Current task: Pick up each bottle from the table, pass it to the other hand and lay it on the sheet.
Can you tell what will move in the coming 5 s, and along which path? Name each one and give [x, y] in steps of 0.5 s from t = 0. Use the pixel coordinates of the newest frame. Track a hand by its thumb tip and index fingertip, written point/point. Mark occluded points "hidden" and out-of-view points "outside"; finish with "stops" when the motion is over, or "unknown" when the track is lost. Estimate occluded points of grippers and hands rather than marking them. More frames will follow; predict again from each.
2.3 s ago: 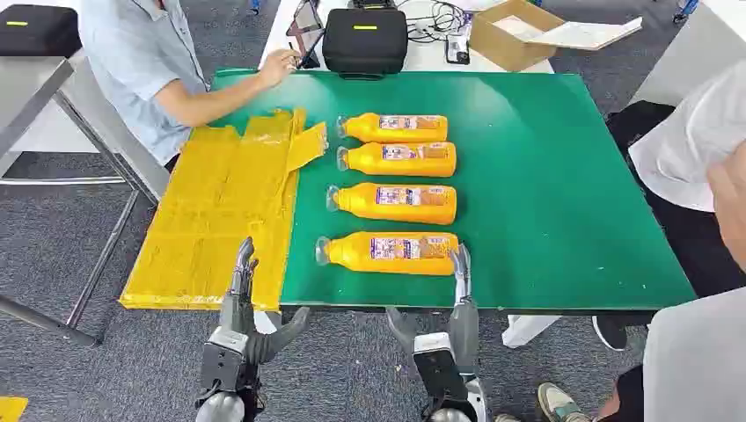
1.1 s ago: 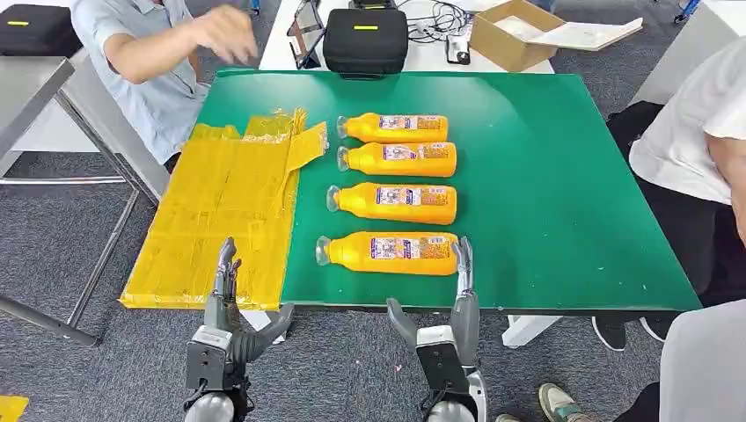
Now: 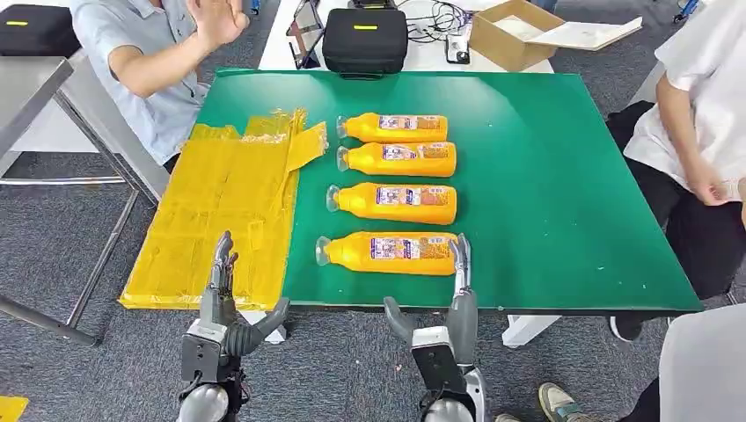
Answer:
black-topped handheld controller: hidden hidden hidden hidden hidden hidden hidden [741, 118] [729, 106] [713, 102] [691, 120]
left robot hand: [286, 298]/[227, 232] [294, 307]/[238, 238] [309, 313]/[256, 241] [328, 319]/[280, 242] [345, 323]/[301, 243] [356, 322]/[316, 239] [366, 320]/[329, 236] [373, 316]/[335, 232] [374, 315]/[335, 231] [371, 315]/[334, 231] [369, 311]/[332, 228]
right robot hand: [387, 298]/[462, 234] [394, 299]/[466, 234] [406, 297]/[472, 233] [422, 292]/[479, 231] [432, 288]/[479, 229] [417, 287]/[451, 226] [405, 287]/[426, 224] [407, 288]/[412, 226] [409, 287]/[410, 226] [413, 284]/[419, 224] [420, 276]/[434, 224]
human hand (person in blue shirt) on the left: [246, 22]/[237, 0] outside outside outside [280, 76]/[287, 86] stops
far right human hand: outside outside outside outside outside outside [744, 116]/[734, 111] [744, 113]/[725, 102] [724, 109]/[706, 92] [702, 113]/[689, 90] [680, 130]/[669, 108]

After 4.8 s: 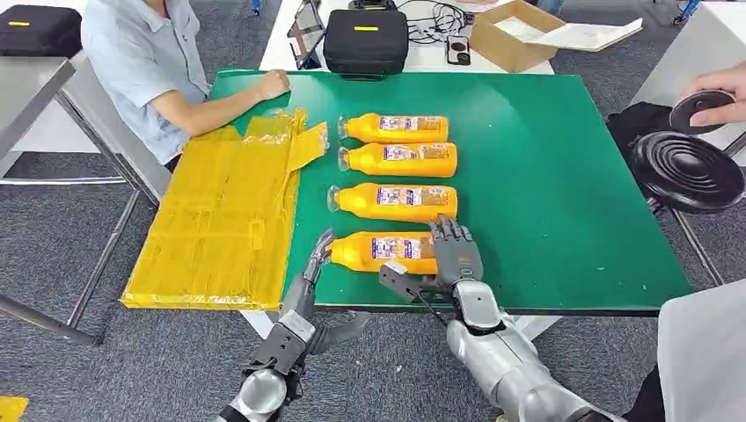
orange bottle with clear cap: [390, 252] [392, 246] [386, 245] [364, 249] [335, 256] [305, 263] [276, 273] [269, 275] [271, 273] [258, 262] [220, 240]
black-topped handheld controller: [703, 111] [704, 114] [733, 99] hidden hidden hidden hidden hidden hidden hidden hidden
left robot hand: [368, 314]/[332, 230] [369, 308]/[332, 225] [336, 286]/[283, 215] [296, 265]/[224, 212] [318, 284]/[255, 227] [340, 303]/[287, 242] [310, 287]/[285, 223] [297, 284]/[277, 233] [297, 282]/[280, 242] [288, 267]/[262, 238] [260, 241]/[208, 229]
right robot hand: [417, 280]/[431, 222] [423, 273]/[436, 225] [421, 277]/[432, 233] [405, 288]/[414, 244] [378, 299]/[388, 247] [351, 310]/[362, 251] [327, 322]/[337, 260] [321, 327]/[331, 260] [322, 335]/[335, 261] [336, 339]/[350, 257] [367, 337]/[375, 244]
far right human hand: [691, 121]/[682, 97] [700, 119]/[683, 105] [738, 97]/[713, 93] outside outside outside outside outside outside outside outside

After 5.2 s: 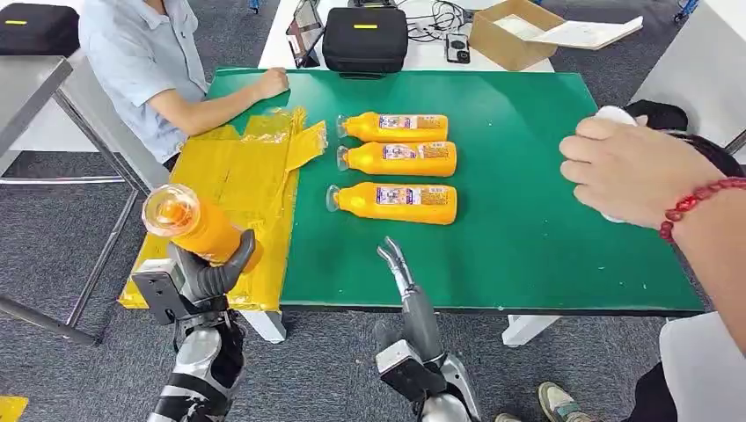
orange bottle with clear cap: [204, 231] [274, 234] [258, 241] [266, 238] [274, 237] [277, 238] [277, 238] [275, 237] [263, 226] [258, 186] [254, 145]
orange bottle with clear cap: [394, 203] [394, 203] [394, 203] [394, 203] [394, 203] [394, 203] [406, 219] [426, 252] [416, 251] stops
white handheld controller: [615, 161] [574, 164] [579, 187] [609, 149] [665, 89] hidden hidden hidden hidden hidden hidden
left robot hand: [249, 231]/[186, 225] [280, 254]/[270, 207] [277, 261]/[261, 213] [286, 260]/[275, 205] [305, 257]/[292, 199] [319, 237]/[292, 178] [303, 211]/[255, 148] [271, 205]/[196, 137] [264, 235]/[188, 166] [275, 236]/[204, 164] [286, 237]/[219, 162]
right robot hand: [380, 336]/[386, 239] [359, 336]/[354, 249] [347, 335]/[339, 251] [342, 337]/[333, 257] [342, 335]/[336, 259] [351, 333]/[349, 259] [367, 331]/[374, 253] [398, 316]/[422, 236] [441, 286]/[462, 224] [440, 279]/[456, 222] [438, 273]/[450, 220]
human hand (person in blue shirt) on the left: [280, 73]/[288, 84] [280, 73]/[288, 84] [280, 73]/[288, 84] [283, 75]/[290, 85] [283, 75]/[290, 86] [308, 138]/[321, 144] [338, 216]/[363, 219] [331, 245]/[369, 248] [272, 234]/[310, 231] [278, 197]/[305, 199] [284, 160]/[299, 167]
human hand with red bracelet on the right: [641, 119]/[582, 125] [579, 127]/[539, 127] [571, 152]/[536, 157] [625, 109]/[566, 119] [685, 47]/[617, 56] outside outside outside outside outside outside
far right human hand: outside outside outside outside outside outside outside outside [743, 69]/[730, 52] [732, 87]/[717, 68] [721, 105]/[703, 83]

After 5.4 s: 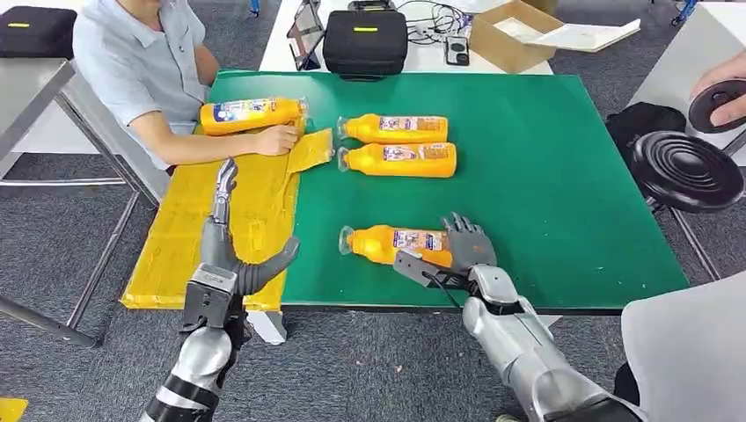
orange bottle with clear cap: [413, 247] [402, 241] [397, 229] [402, 209] [349, 245] [311, 273] [300, 281] [289, 277] [273, 266] [257, 256] [251, 249]
left robot hand: [295, 238]/[231, 160] [293, 233]/[227, 160] [295, 242]/[233, 176] [300, 272]/[252, 217] [326, 296]/[271, 242] [338, 307]/[294, 248] [330, 301]/[311, 240] [320, 294]/[302, 247] [302, 282]/[274, 239] [285, 270]/[247, 232] [276, 264]/[241, 226]
right robot hand: [437, 268]/[445, 219] [428, 269]/[435, 226] [419, 266]/[433, 224] [410, 259]/[443, 209] [376, 291]/[395, 236] [349, 315]/[358, 258] [335, 323]/[343, 266] [339, 323]/[348, 264] [361, 322]/[370, 258] [383, 320]/[392, 252] [400, 317]/[409, 246]

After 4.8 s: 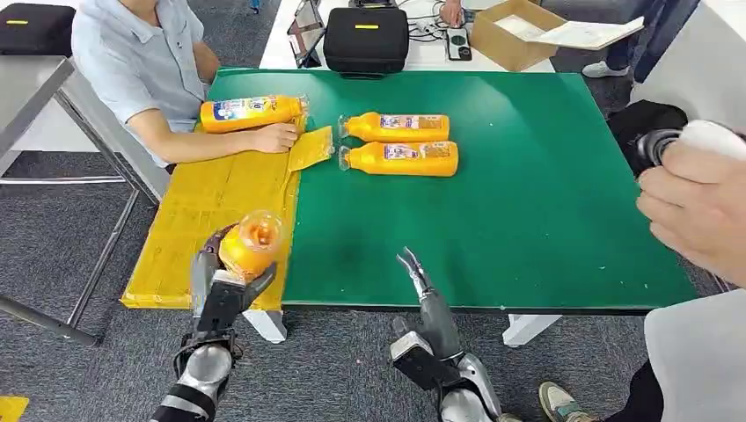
orange bottle with clear cap: [247, 249] [258, 249] [257, 249] [254, 250] [261, 251] [275, 251] [275, 250] [279, 249] [268, 251] [239, 238] [235, 193]
orange bottle with clear cap: [400, 159] [400, 159] [398, 159] [398, 160] [401, 162] [402, 162] [405, 161] [417, 164] [418, 254] [408, 258] [407, 257]
white handheld controller: [713, 177] [616, 190] [585, 195] [606, 196] [618, 190] [655, 153] hidden hidden hidden hidden hidden
left robot hand: [275, 263]/[231, 227] [277, 265]/[257, 223] [275, 267]/[265, 222] [274, 268]/[265, 222] [286, 270]/[277, 223] [317, 275]/[306, 214] [328, 272]/[297, 211] [282, 261]/[217, 196] [259, 258]/[179, 196] [261, 273]/[183, 211] [269, 272]/[190, 208]
right robot hand: [396, 319]/[406, 248] [405, 313]/[413, 242] [398, 313]/[404, 240] [391, 313]/[396, 239] [395, 307]/[399, 235] [410, 306]/[415, 235] [410, 312]/[420, 240] [392, 325]/[414, 247] [394, 330]/[421, 253] [457, 317]/[480, 255] [451, 300]/[466, 237]
human hand (person in blue shirt) on the left: [290, 128]/[296, 139] [290, 128]/[296, 139] [289, 130]/[295, 140] [289, 131]/[295, 142] [293, 133]/[299, 143] [294, 132]/[300, 142] [303, 137]/[311, 147] [357, 171]/[377, 174] [330, 256]/[368, 258] [268, 245]/[309, 244] [254, 181]/[289, 178]
human hand with red bracelet on the right: [723, 146]/[668, 152] [619, 157]/[575, 162] [583, 163]/[546, 168] [603, 164]/[569, 169] [626, 158]/[579, 166] [699, 107]/[633, 120] [742, 61]/[710, 76] outside outside outside outside

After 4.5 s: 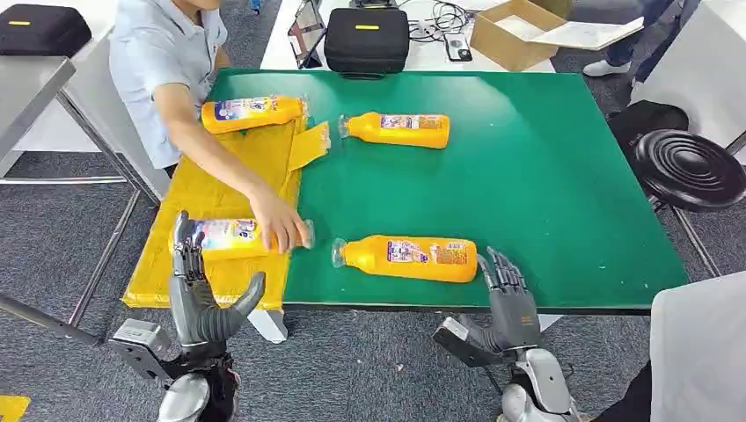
orange bottle with clear cap: [239, 238] [235, 193] [232, 148] [232, 138] stops
orange bottle with clear cap: [408, 258] [407, 257] [406, 256] [406, 255] [406, 255] [406, 253] [407, 247] [393, 245] [397, 240] [423, 234] [394, 248]
black-topped handheld controller: hidden hidden hidden [742, 108] [734, 104] [706, 117] [690, 128] [716, 79] hidden hidden hidden
left robot hand: [261, 273]/[183, 211] [269, 272]/[190, 208] [276, 272]/[198, 206] [286, 273]/[213, 202] [295, 276]/[227, 204] [296, 274]/[230, 200] [298, 270]/[234, 198] [286, 275]/[214, 208] [269, 273]/[192, 217] [310, 295]/[256, 239] [345, 311]/[304, 254]
right robot hand: [457, 317]/[480, 255] [451, 300]/[466, 237] [444, 283]/[452, 218] [441, 285]/[443, 223] [441, 287]/[442, 228] [437, 280]/[442, 225] [434, 274]/[443, 230] [425, 277]/[431, 235] [423, 286]/[439, 241] [439, 285]/[465, 242] [419, 295]/[439, 245]
human hand (person in blue shirt) on the left: [268, 245]/[309, 244] [254, 181]/[289, 178] [239, 118]/[269, 113] [235, 130]/[244, 138] [249, 181]/[256, 192] stops
far right human hand: outside outside outside [744, 110]/[713, 97] [740, 117]/[704, 98] [696, 132]/[674, 112] [681, 140]/[661, 119] [717, 77]/[688, 75] [741, 39]/[724, 45] outside outside

